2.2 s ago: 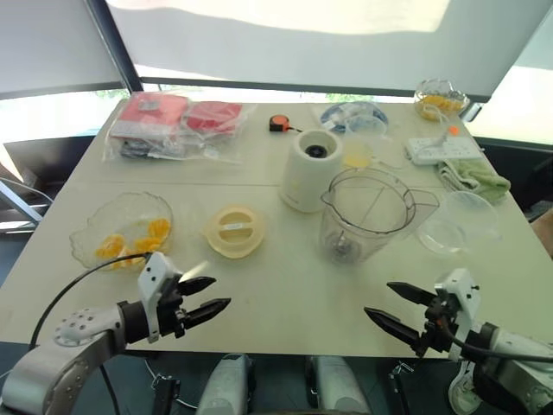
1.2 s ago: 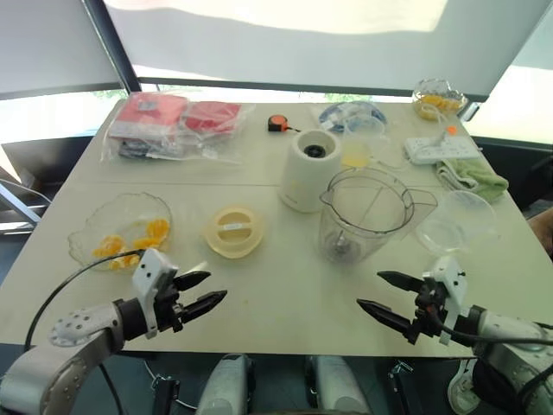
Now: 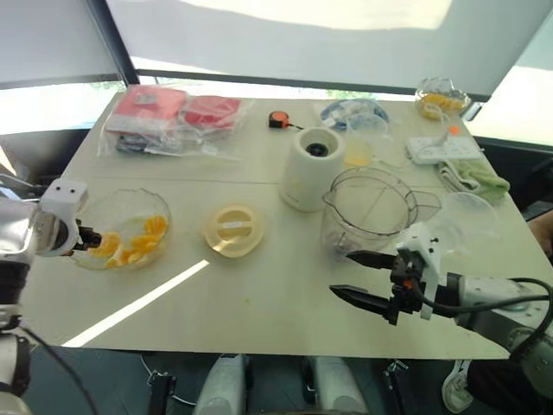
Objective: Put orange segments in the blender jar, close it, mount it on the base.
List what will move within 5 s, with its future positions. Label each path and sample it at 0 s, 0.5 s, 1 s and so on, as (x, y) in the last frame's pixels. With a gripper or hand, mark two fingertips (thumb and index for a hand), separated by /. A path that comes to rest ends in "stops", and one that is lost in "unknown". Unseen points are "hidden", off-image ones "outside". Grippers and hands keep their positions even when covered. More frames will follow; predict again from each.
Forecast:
orange segment: (110, 246) (110, 246) (110, 246) (105, 236) (96, 220) (87, 205) (143, 169) (237, 112) (353, 152) (376, 189) (352, 252)
left gripper: (101, 241)/(93, 231) (107, 242)/(99, 230) (115, 246)/(108, 231) (111, 240)/(105, 227) (101, 228)/(96, 215) (92, 215)/(87, 204) (147, 184)/(141, 173) (239, 134)/(232, 124) (347, 173)/(344, 162) (371, 198)/(371, 182) (378, 207)/(385, 179)
right gripper: (329, 287)/(347, 255) (326, 292)/(343, 261) (323, 294)/(342, 264) (323, 296)/(341, 265) (323, 298)/(341, 264) (324, 300)/(340, 264) (344, 290)/(362, 262) (378, 274)/(401, 255) (402, 273)/(434, 261) (419, 260)/(454, 251) (420, 259)/(456, 252)

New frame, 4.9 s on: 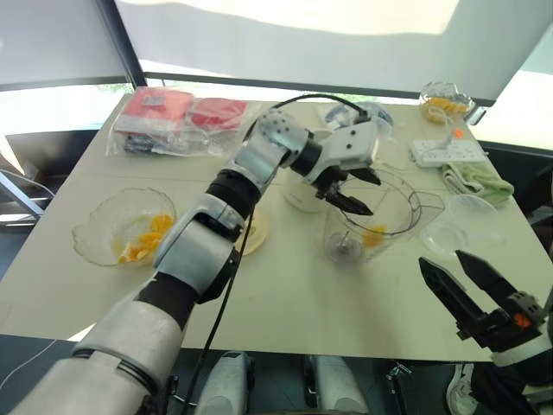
orange segment: (373, 235) (350, 252) (347, 251) stops
clear plastic measuring cup: (456, 223) (456, 223) (456, 223) (456, 223) (454, 222) (453, 221) (462, 173) (455, 105) (426, 117) (416, 132) (411, 141)
left gripper: (373, 214)/(381, 183) (354, 212)/(353, 185) (323, 218)/(315, 193) (292, 224)/(276, 201) (289, 233)/(273, 209) (281, 246)/(267, 223) (270, 238)/(257, 214) (263, 220)/(253, 194) (266, 223)/(256, 197) (269, 227)/(259, 201) (272, 229)/(262, 203)
right gripper: (420, 258)/(456, 251) (437, 255)/(472, 249) (459, 250)/(491, 245) (480, 245)/(510, 242) (475, 236)/(503, 232) (477, 229)/(496, 227) (490, 178)/(501, 176) (493, 101)/(501, 97) (466, 96)/(472, 87) (449, 97)/(455, 88) (441, 97)/(447, 88)

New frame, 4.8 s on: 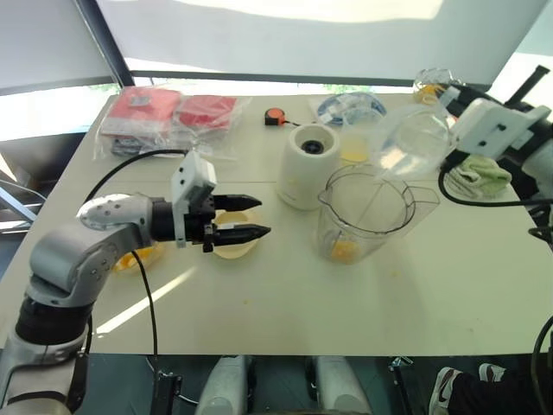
clear plastic measuring cup: (412, 141) (409, 140) (439, 126) (496, 146) (486, 192) (463, 216) (455, 212) (455, 212) (462, 216) (464, 218) (464, 221)
green cloth: (473, 175) (473, 175) (473, 175) (473, 175) (463, 170) (461, 169) (461, 169) (461, 169) (466, 175) stops
left gripper: (271, 229)/(262, 203) (272, 228)/(262, 202) (273, 229)/(263, 203) (273, 232)/(264, 207) (278, 238)/(267, 213) (282, 239)/(270, 214) (284, 238)/(272, 214) (266, 230)/(253, 209) (235, 222)/(225, 204) (228, 233)/(228, 214) (233, 233)/(233, 222)
right gripper: (442, 98)/(448, 88) (439, 97)/(446, 88) (476, 112)/(483, 104) (521, 160)/(530, 156) (502, 204)/(512, 204) (478, 223)/(488, 226) (463, 227)/(499, 232) (464, 238)/(501, 245) (441, 265)/(486, 266) (425, 297)/(464, 288) (398, 306)/(432, 287)

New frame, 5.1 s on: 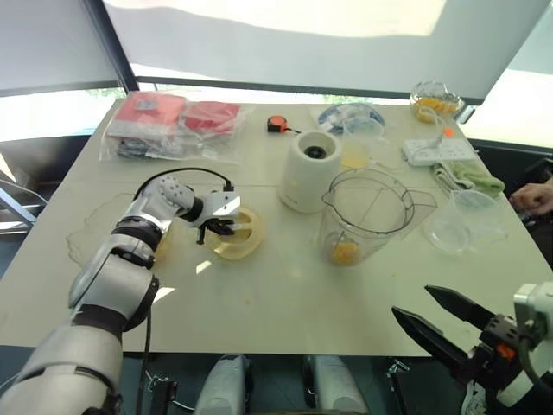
orange segment: (345, 251) (349, 253) (349, 253) (349, 253) (349, 253) (349, 253) (349, 253) (349, 253) (347, 254) (350, 258) (351, 260)
clear plastic measuring cup: (464, 221) (468, 223) (473, 223) (473, 223) (473, 223) (468, 227) (462, 227) (462, 227) (464, 228) (474, 233) (478, 235)
cream blender lid: (234, 232) (245, 168) (354, 131) (395, 193) (382, 201) (373, 203) (368, 203) (368, 203) (367, 204) (371, 206) (372, 208)
green cloth: (468, 176) (473, 179) (493, 182) hidden hidden hidden hidden hidden hidden hidden hidden
left gripper: (234, 233)/(234, 223) (243, 164)/(243, 156) (347, 135)/(348, 118) (389, 195)/(393, 177) (378, 202)/(383, 187) (372, 202)/(375, 188) (367, 203)/(369, 189) (365, 203)/(368, 189) (365, 204)/(367, 191) (370, 206)/(370, 193) (372, 209)/(370, 193)
right gripper: (391, 307)/(425, 286) (391, 284)/(426, 266) (412, 249)/(454, 240) (422, 238)/(467, 233) (417, 233)/(465, 229) (406, 227)/(453, 223) (397, 229)/(439, 223) (390, 225)/(422, 213) (394, 221)/(416, 211) (400, 222)/(415, 217) (403, 224)/(414, 220)
human hand: (516, 195)/(511, 203) (518, 174)/(514, 182) (504, 160)/(496, 166) outside outside outside outside outside outside outside outside

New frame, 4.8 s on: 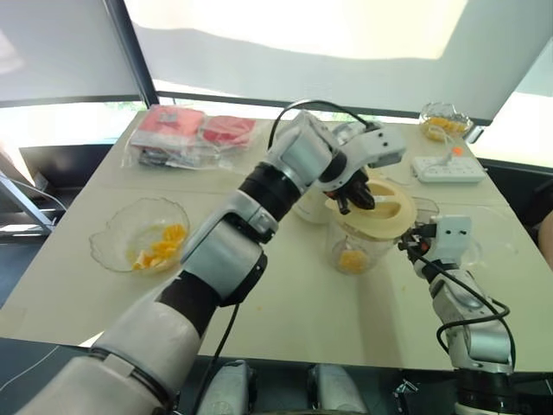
orange segment: (352, 260) (349, 260) (349, 255) (350, 252) (374, 173) (367, 121) (331, 135) (331, 141) (326, 144) (320, 143) (316, 147)
clear plastic measuring cup: (478, 235) (478, 235) (479, 227) (480, 225) (476, 223) (473, 221) (473, 221) hidden hidden hidden (470, 219)
cream blender lid: (373, 208) (369, 208) (369, 203) (374, 197) (425, 85) (419, 13) (353, 37) (351, 48) (343, 53) (331, 54) (327, 61)
clear blender jar: (370, 226) (367, 226) (366, 220) (370, 216) (400, 127) (391, 71) (344, 90) (343, 98) (336, 102) (327, 103) (322, 108)
left gripper: (373, 207)/(372, 195) (370, 212)/(365, 192) (377, 179)/(367, 152) (301, 154)/(284, 131) (274, 183)/(256, 160) (266, 206)/(247, 183) (261, 205)/(240, 183) stops
right gripper: (404, 224)/(415, 220) (401, 224)/(413, 220) (402, 218)/(414, 214) (407, 215)/(418, 211) (442, 121)/(453, 114) (433, 58)/(444, 51) (380, 75)/(392, 70) (378, 84)/(390, 79) (371, 88)/(382, 83) (360, 87)/(372, 82) (359, 96)/(370, 91)

